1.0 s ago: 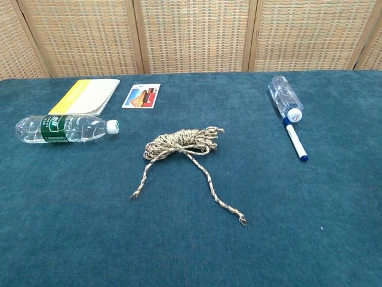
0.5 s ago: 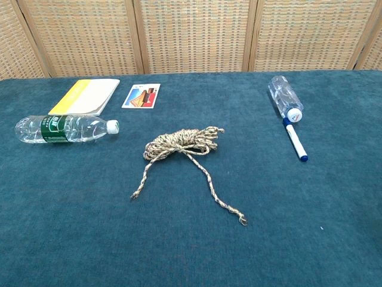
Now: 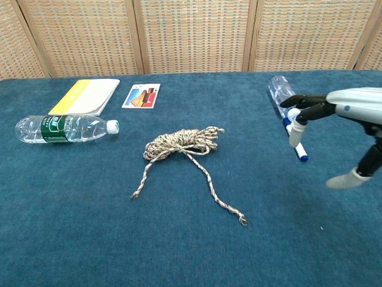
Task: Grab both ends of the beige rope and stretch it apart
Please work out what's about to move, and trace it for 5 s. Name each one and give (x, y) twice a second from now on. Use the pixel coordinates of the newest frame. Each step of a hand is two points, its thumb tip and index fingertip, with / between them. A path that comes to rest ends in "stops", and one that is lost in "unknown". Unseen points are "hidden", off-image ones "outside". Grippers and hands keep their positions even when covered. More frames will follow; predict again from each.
right hand: (328, 184)/(293, 145) (269, 201)/(249, 177) (249, 208)/(234, 186) (236, 216)/(223, 194) (233, 212)/(224, 193) (239, 201)/(232, 185) (239, 198)/(235, 191) (237, 198)/(235, 194) (237, 197)/(236, 192) (240, 190)/(239, 186) (247, 184)/(245, 179)

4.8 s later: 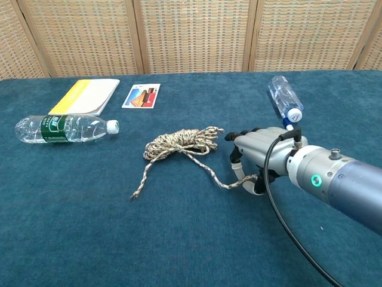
left hand: outside (33, 158)/(81, 102) (79, 170)/(110, 140) (119, 181)/(136, 172) (131, 191)/(147, 182) (131, 192)/(146, 186) (132, 193)/(142, 189) (135, 194)/(140, 192) (137, 189)/(140, 188) (115, 163)/(118, 162) (64, 131)/(68, 129)
right hand: (244, 184)/(242, 179) (251, 184)/(249, 179) (254, 182)/(252, 178) (256, 181)/(254, 177) (256, 182)/(254, 179) (257, 183)/(255, 179) (258, 184)/(256, 180) (259, 185)/(256, 181) (260, 181)/(258, 177) (271, 165)/(269, 161) (312, 145)/(309, 141)

